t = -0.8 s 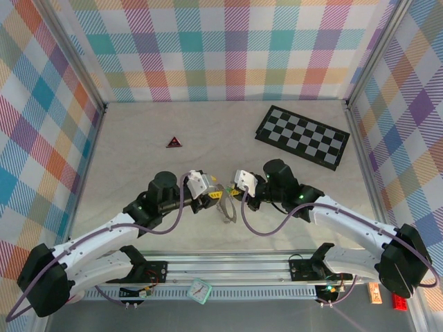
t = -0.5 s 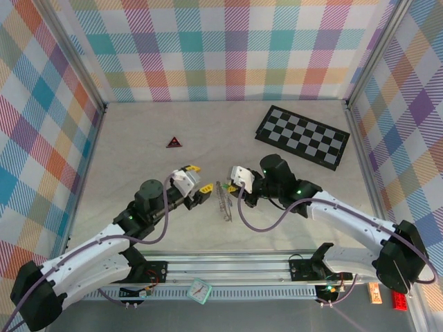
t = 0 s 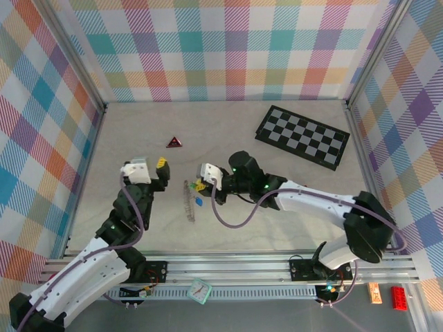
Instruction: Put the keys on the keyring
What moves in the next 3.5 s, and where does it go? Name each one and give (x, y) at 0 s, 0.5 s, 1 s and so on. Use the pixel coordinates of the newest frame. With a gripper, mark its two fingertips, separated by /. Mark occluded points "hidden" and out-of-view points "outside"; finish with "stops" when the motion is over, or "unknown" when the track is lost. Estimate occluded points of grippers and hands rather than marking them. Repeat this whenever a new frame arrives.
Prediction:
large metal keyring plate: (189, 201) (192, 205) (209, 210) stops
key with green tag: (196, 185) (214, 192) (239, 203) (247, 205) stops
key with blue tag: (198, 201) (209, 205) (221, 210) stops
robot's left gripper: (139, 159)/(161, 158) (128, 172)/(149, 166) (132, 178)/(152, 173) (131, 176)/(150, 172) (126, 174)/(150, 169) (135, 170)/(160, 168) (143, 169)/(166, 168) (138, 164)/(161, 162)
robot's right gripper: (196, 187)/(196, 187) (207, 190)/(207, 190) (240, 203)/(240, 203) (254, 210)/(254, 203) (270, 176)/(281, 167) (289, 168)/(306, 165) (287, 163)/(310, 160) (289, 161)/(312, 159)

